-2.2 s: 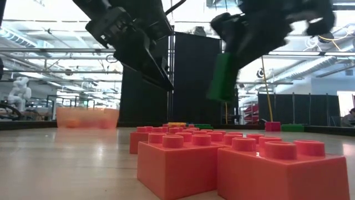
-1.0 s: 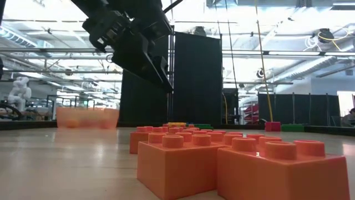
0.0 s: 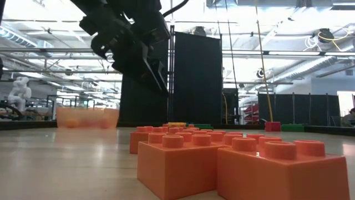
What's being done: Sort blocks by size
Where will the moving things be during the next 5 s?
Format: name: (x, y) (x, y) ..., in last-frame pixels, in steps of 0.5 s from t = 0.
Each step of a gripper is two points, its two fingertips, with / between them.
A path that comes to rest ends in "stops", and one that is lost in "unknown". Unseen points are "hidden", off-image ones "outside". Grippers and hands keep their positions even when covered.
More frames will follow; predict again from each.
long orange block: (179, 129) (179, 129) (179, 129) (180, 128) (189, 105) (197, 85) (201, 74) (205, 63) (206, 65) (226, 82) (267, 119)
robot's left gripper: (167, 96)/(158, 92) (168, 97)/(160, 99) (172, 123)/(168, 127) (173, 136)/(169, 140) (182, 107)/(182, 111) (192, 82)/(193, 87) (195, 75)/(195, 81) (200, 63)/(200, 70) (199, 65)/(199, 73) (196, 61)/(197, 75) (192, 63)/(193, 78)
robot's right gripper: outside outside outside outside (328, 35)/(330, 46) (261, 41)/(270, 57) (229, 48)/(238, 66) (211, 47)/(219, 66) (212, 54)/(214, 58) (230, 53)/(231, 57) (301, 57)/(301, 60)

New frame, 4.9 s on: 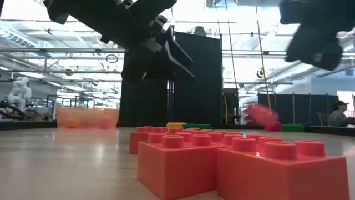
long orange block: (261, 116) (283, 128) stops
green block: (200, 128) (200, 128) (200, 128) (200, 128) (200, 128) (200, 128) (215, 122) (276, 95) (332, 67) hidden hidden
robot's left gripper: (192, 64)/(193, 78) (193, 65)/(194, 78) (191, 91)/(188, 99) (186, 94)/(185, 104) (180, 100)/(180, 110) (176, 103)/(176, 113) (174, 102)/(175, 113) (175, 103)/(175, 114) (191, 91)/(190, 102) (197, 85)/(197, 96) (202, 83)/(200, 92)
robot's right gripper: (286, 57)/(286, 61) (299, 65)/(300, 68) (271, 94)/(271, 96) (226, 110)/(225, 109) (200, 124)/(195, 120) (200, 139)/(196, 135) (209, 135)/(206, 133) (278, 102)/(273, 104) outside outside outside

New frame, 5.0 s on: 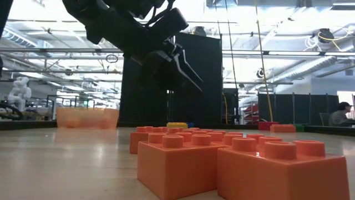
red block: (268, 126) (268, 126) (268, 126) (268, 126) (268, 126) (268, 126) (268, 126) (268, 126) (268, 126) (268, 123) (264, 109)
robot's left gripper: (202, 83)/(200, 92) (199, 86)/(198, 96) (194, 87)/(195, 98) (198, 98)/(195, 101) (190, 106)/(189, 108) (186, 107)/(184, 112) (183, 108)/(182, 111) (181, 112)/(180, 113) stops
robot's right gripper: outside outside outside outside (303, 78)/(308, 76) (269, 91)/(275, 90) (268, 114)/(273, 111) (271, 120)/(275, 117) (269, 129)/(273, 127) (269, 125)/(270, 124) (266, 110)/(266, 109)

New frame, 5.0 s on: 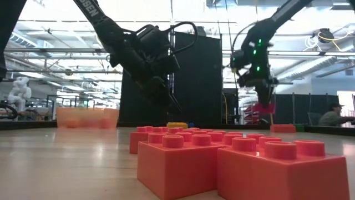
red block: (263, 108) (276, 80) (291, 63) (308, 52) (321, 43) hidden hidden hidden hidden hidden hidden
robot's left gripper: (181, 112)/(179, 115) (182, 109)/(182, 112) (187, 103)/(188, 106) (187, 102)/(189, 105) (190, 101)/(191, 104) (192, 99)/(194, 102) (197, 95)/(198, 97) stops
robot's right gripper: (266, 108)/(267, 107) (273, 77)/(274, 77) (295, 61)/(296, 61) (310, 51)/(310, 52) (333, 40)/(334, 41) outside outside outside outside outside outside

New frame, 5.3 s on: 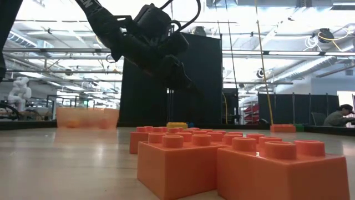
robot's left gripper: (199, 93)/(201, 94) (199, 93)/(200, 95) (199, 93)/(200, 95) (199, 93)/(200, 95) (197, 96)/(197, 99) (191, 101)/(192, 106) (193, 99)/(193, 104) (195, 96)/(196, 100) stops
robot's right gripper: outside (319, 67)/(322, 64) (294, 79)/(293, 76) (277, 90)/(276, 88) (282, 108)/(279, 106) (291, 120)/(288, 119) (289, 123)/(287, 122) (291, 128)/(290, 126) (291, 127)/(289, 126) (273, 121)/(272, 120) (263, 110)/(266, 109)

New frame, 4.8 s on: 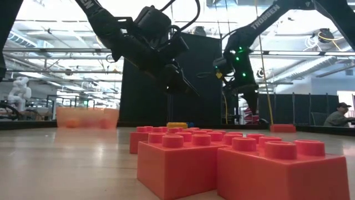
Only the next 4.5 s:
long orange block: (283, 128) (283, 128) (283, 128) (284, 128) (265, 129) (254, 129) (254, 129) (255, 124) (277, 96) (312, 55)
robot's left gripper: (197, 93)/(198, 98) (195, 96)/(196, 100) (195, 97)/(195, 101) (194, 98)/(194, 102) (194, 98)/(195, 102) (188, 102)/(189, 109) (190, 102)/(190, 107) (185, 105)/(185, 111) (180, 109)/(181, 115) (181, 109)/(182, 114)
robot's right gripper: (256, 114)/(256, 113) (274, 113)/(275, 112) (277, 121)/(278, 121) (279, 125)/(280, 125) (254, 124)/(254, 124) (250, 115)/(250, 115) (250, 128)/(249, 125) (257, 131)/(257, 130) (257, 94)/(258, 94) (294, 56)/(295, 58)

